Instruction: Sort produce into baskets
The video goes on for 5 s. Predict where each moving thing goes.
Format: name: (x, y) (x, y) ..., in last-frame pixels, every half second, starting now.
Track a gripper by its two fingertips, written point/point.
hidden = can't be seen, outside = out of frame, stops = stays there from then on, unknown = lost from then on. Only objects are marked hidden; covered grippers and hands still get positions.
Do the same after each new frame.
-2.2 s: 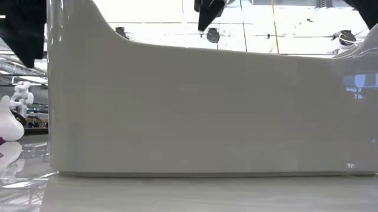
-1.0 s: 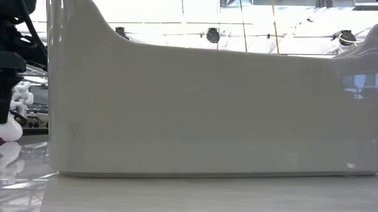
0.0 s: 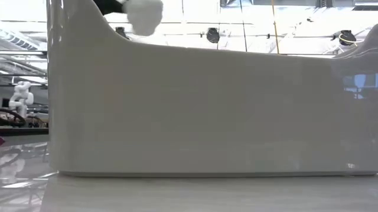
white garlic bulb: (144, 13) (198, 3) hidden (229, 15) hidden hidden hidden hidden hidden hidden hidden
left gripper: (131, 11)/(125, 5) (195, 0)/(183, 0) (202, 0)/(188, 0) (221, 0)/(207, 7) (192, 22)/(171, 50) (111, 37)/(93, 45) (31, 52)/(16, 39) outside outside outside outside
right gripper: outside (305, 9)/(337, 3) (309, 14)/(337, 9) (305, 10)/(330, 8) (292, 14)/(322, 12) (272, 20)/(291, 26) (251, 26)/(260, 41) (242, 34)/(248, 48) (238, 40)/(244, 52) stops

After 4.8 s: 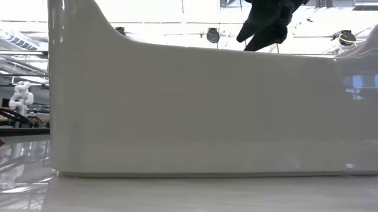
tan toy vegetable: hidden hidden hidden hidden hidden hidden hidden hidden (236, 2) (216, 7) hidden
left gripper: outside (27, 47)/(9, 55) (143, 42)/(129, 49) (189, 38)/(173, 45) (188, 34)/(165, 44) (179, 17)/(148, 32) (148, 5)/(127, 22) (109, 3)/(105, 17) (94, 0)/(87, 20) (90, 0)/(87, 28) (100, 5)/(91, 30)
right gripper: (237, 41)/(244, 51) (238, 38)/(246, 51) (289, 63)/(302, 67) (311, 85)/(328, 85) (312, 104)/(334, 104) (309, 114)/(331, 114) (308, 115)/(325, 115) (300, 105)/(312, 106) (251, 35)/(251, 40) (211, 4)/(201, 18) (196, 24)/(189, 39)

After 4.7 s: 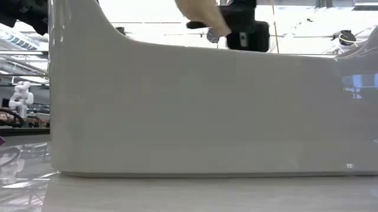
tan toy vegetable: (202, 10) hidden hidden hidden hidden hidden hidden hidden hidden (214, 45) hidden
left gripper: (92, 0)/(89, 28) (105, 9)/(93, 31) (119, 18)/(97, 35) (127, 22)/(107, 38) (139, 20)/(134, 40) (162, 14)/(160, 39) (168, 8)/(167, 35) (168, 8)/(167, 35) (166, 20)/(163, 44) (167, 32)/(154, 53) (161, 35)/(147, 55)
right gripper: (198, 7)/(187, 25) (195, 35)/(191, 49) (192, 62)/(194, 72) (197, 79)/(200, 86) (207, 92)/(213, 98) (219, 104)/(227, 107) (228, 108)/(242, 111) (236, 107)/(255, 110) (234, 94)/(257, 98) (194, 46)/(227, 59) (216, 27)/(246, 34)

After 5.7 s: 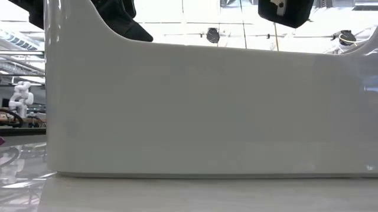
left gripper: (152, 39)/(139, 59) (154, 40)/(139, 59) (155, 42)/(140, 61) (152, 50)/(136, 66) (156, 60)/(138, 71) (168, 64)/(148, 74) (158, 62)/(139, 73) (142, 59)/(124, 71) (136, 59)/(119, 71) (133, 58)/(115, 69) (136, 59)/(118, 71)
right gripper: (248, 0)/(272, 0) (240, 8)/(262, 0) (225, 17)/(232, 35) (214, 77)/(233, 82) (209, 107)/(229, 109) (208, 121)/(223, 121) (206, 105)/(217, 107) (199, 79)/(208, 84) (213, 18)/(224, 48) (263, 0)/(272, 0) (251, 56)/(269, 59)

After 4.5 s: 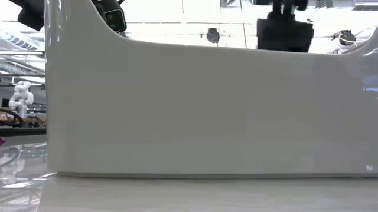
tan toy vegetable: hidden hidden hidden hidden hidden hidden hidden hidden (229, 4) (269, 17) hidden
left gripper: (133, 58)/(115, 69) (136, 59)/(118, 71) (141, 59)/(123, 71) (142, 59)/(125, 71) (142, 59)/(125, 71) (141, 59)/(124, 71) (141, 59)/(123, 71) (139, 58)/(121, 69) (139, 58)/(121, 69) (139, 58)/(121, 70) (146, 59)/(128, 71)
right gripper: (263, 0)/(272, 0) (251, 56)/(269, 59) (248, 88)/(269, 91) (250, 111)/(269, 112) (255, 121)/(272, 121) (260, 123)/(274, 123) (261, 122)/(272, 122) (257, 91)/(269, 94) (239, 22)/(247, 16) (275, 10)/(282, 19) (286, 29)/(296, 42)

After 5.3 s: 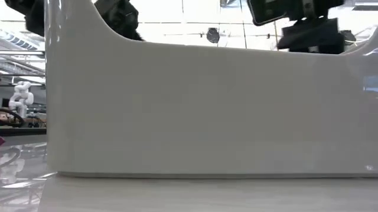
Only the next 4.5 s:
dark purple eggplant: hidden hidden hidden hidden hidden (255, 37) (310, 33) hidden hidden hidden
left gripper: (154, 59)/(136, 71) (172, 85)/(148, 90) (176, 108)/(152, 108) (171, 114)/(157, 114) (182, 103)/(171, 104) (242, 52)/(230, 57) (306, 37)/(292, 47) (366, 49)/(363, 59) (377, 47)/(377, 59) outside
right gripper: (278, 47)/(289, 56) (271, 11)/(270, 48) (269, 23)/(269, 46) (271, 36)/(273, 51) (272, 36)/(276, 48) (275, 22)/(287, 32) (273, 25)/(282, 36) (340, 15)/(347, 29) outside outside

